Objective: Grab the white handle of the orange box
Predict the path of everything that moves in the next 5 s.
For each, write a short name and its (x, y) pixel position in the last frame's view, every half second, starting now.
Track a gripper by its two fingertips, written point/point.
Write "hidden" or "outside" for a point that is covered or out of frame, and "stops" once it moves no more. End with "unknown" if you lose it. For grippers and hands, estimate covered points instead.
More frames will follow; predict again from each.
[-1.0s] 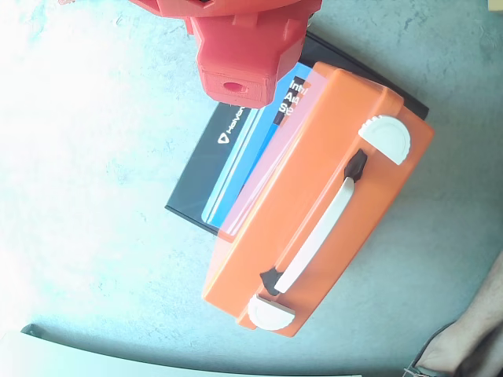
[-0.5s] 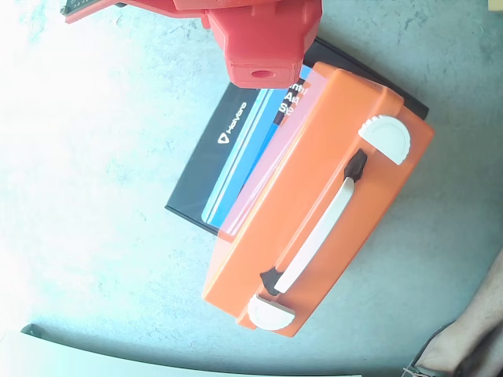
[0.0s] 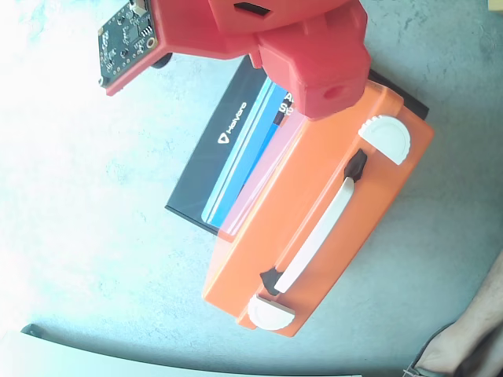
orange box with white handle: (314, 198) (314, 198) (314, 198) (314, 198) (314, 198) (318, 201) (330, 206) (336, 211) (319, 213) (276, 220) (278, 199)
red robot gripper: (330, 115)/(322, 96) (376, 191)/(361, 159) (330, 222)/(323, 185) (307, 242)/(303, 201) (333, 254)/(323, 214) (361, 254)/(346, 221) (360, 270)/(347, 235) (350, 280)/(339, 245) (305, 267)/(300, 235) (280, 336)/(277, 285) (251, 330)/(253, 278)

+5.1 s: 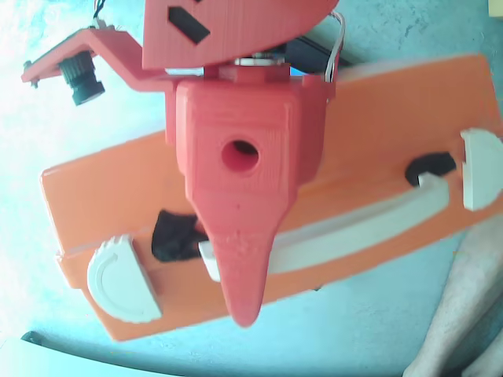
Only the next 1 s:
orange box with white handle: (281, 193) (266, 149) (273, 146)
red robot gripper: (244, 324)/(248, 273) (239, 317)/(244, 231) (235, 333)/(240, 232)

